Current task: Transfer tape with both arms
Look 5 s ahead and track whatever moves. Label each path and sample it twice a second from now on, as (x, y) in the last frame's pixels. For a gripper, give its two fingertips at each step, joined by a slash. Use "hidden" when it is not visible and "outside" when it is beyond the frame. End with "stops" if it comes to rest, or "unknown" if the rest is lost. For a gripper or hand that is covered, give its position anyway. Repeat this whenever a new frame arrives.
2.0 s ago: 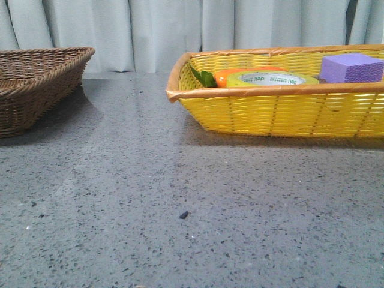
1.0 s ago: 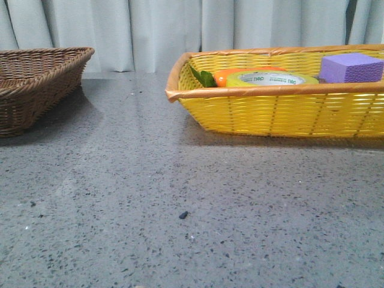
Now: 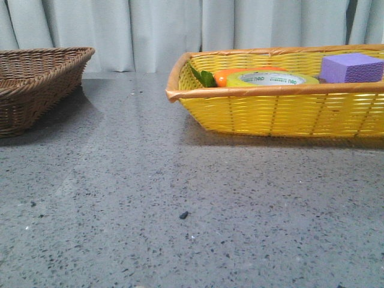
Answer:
yellow tape roll: (272, 97) (272, 97) (272, 97) (272, 97) (272, 97) (272, 97) (272, 97) (274, 97) (275, 98) (251, 55) (227, 13)
right gripper: outside outside outside outside outside outside (266, 17)/(307, 21) (223, 86)/(259, 84) (230, 115)/(254, 113) (204, 67)/(226, 65) (178, 19)/(197, 17)

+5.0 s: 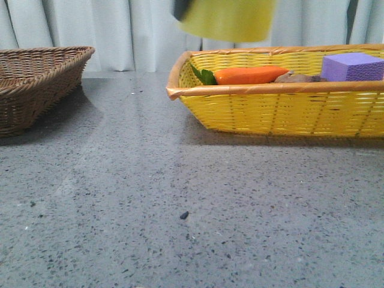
yellow tape roll: (227, 13) (140, 70) (106, 116) (106, 131) (104, 131) (103, 131) (103, 131) (103, 131) (103, 131) (103, 131) (98, 133)
left gripper: outside outside outside outside outside outside outside (89, 40)/(53, 39) (134, 111)/(98, 103) (145, 154)/(109, 143) (140, 156)/(119, 146)
right gripper: (178, 19)/(197, 17) (83, 86)/(106, 82) (51, 138)/(76, 133) (54, 113)/(83, 109) (55, 42)/(87, 41) outside outside outside outside outside outside

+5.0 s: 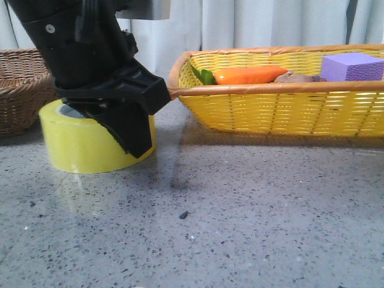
yellow tape roll: (98, 133) (97, 122) (104, 58) hidden hidden hidden (4, 84) stops
left gripper: (140, 156)/(119, 146) (140, 147)/(119, 137) (145, 82)/(123, 73) outside outside (8, 108)/(0, 104) (9, 52)/(0, 48) outside outside outside outside

